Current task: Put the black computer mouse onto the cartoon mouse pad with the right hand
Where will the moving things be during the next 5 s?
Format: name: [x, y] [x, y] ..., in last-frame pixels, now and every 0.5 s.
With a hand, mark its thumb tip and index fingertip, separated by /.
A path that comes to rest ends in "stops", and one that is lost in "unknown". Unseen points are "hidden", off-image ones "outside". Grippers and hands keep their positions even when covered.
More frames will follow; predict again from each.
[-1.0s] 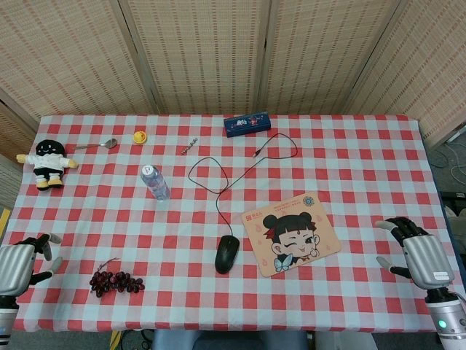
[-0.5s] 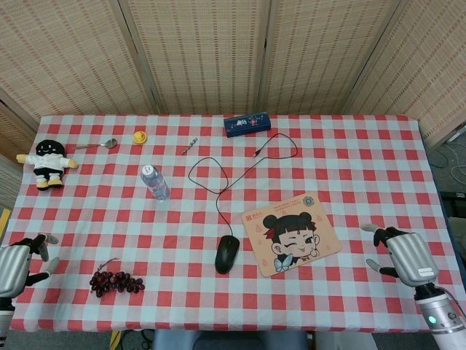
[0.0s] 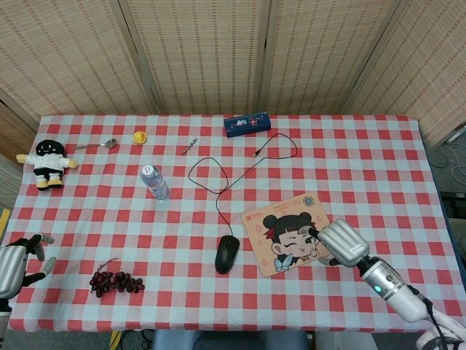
black wired computer mouse: [227, 254] [227, 254] [227, 254] [227, 254] [227, 254] [227, 254] [228, 254] [233, 253] [247, 254] [268, 247] [282, 243]
left robot hand: [54, 258]/[53, 241] [48, 256]/[46, 239] [43, 255]/[40, 239] [43, 256]/[40, 240] [41, 255]/[38, 239] [40, 255]/[37, 239] [39, 255]/[37, 239] [40, 255]/[37, 240] [44, 256]/[41, 240] stops
right robot hand: [319, 260]/[299, 232] [267, 246]/[250, 231] [242, 253]/[227, 240] [234, 257]/[216, 248] [230, 259]/[208, 249] [232, 257]/[208, 248] [235, 256]/[211, 247] [239, 255]/[215, 246] [254, 256]/[230, 248] [275, 251]/[251, 243] [290, 247]/[267, 241]

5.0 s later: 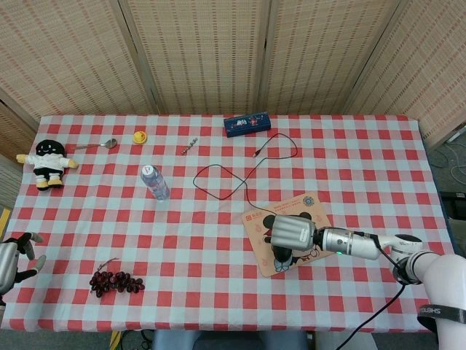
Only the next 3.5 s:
black wired computer mouse: [282, 243] [294, 243] [297, 238] [289, 236] stops
left robot hand: [44, 256]/[42, 241] [46, 257]/[44, 241] [47, 257]/[46, 242] [49, 256]/[46, 241] [49, 255]/[47, 240] [54, 255]/[53, 241] [58, 257]/[58, 241] [60, 257]/[60, 243]
right robot hand: [290, 247]/[267, 241] [301, 246]/[279, 241] [304, 243]/[281, 238] [296, 242]/[269, 237] [295, 243]/[257, 234] [305, 239]/[273, 226] [338, 234]/[323, 214] [372, 232]/[365, 207]

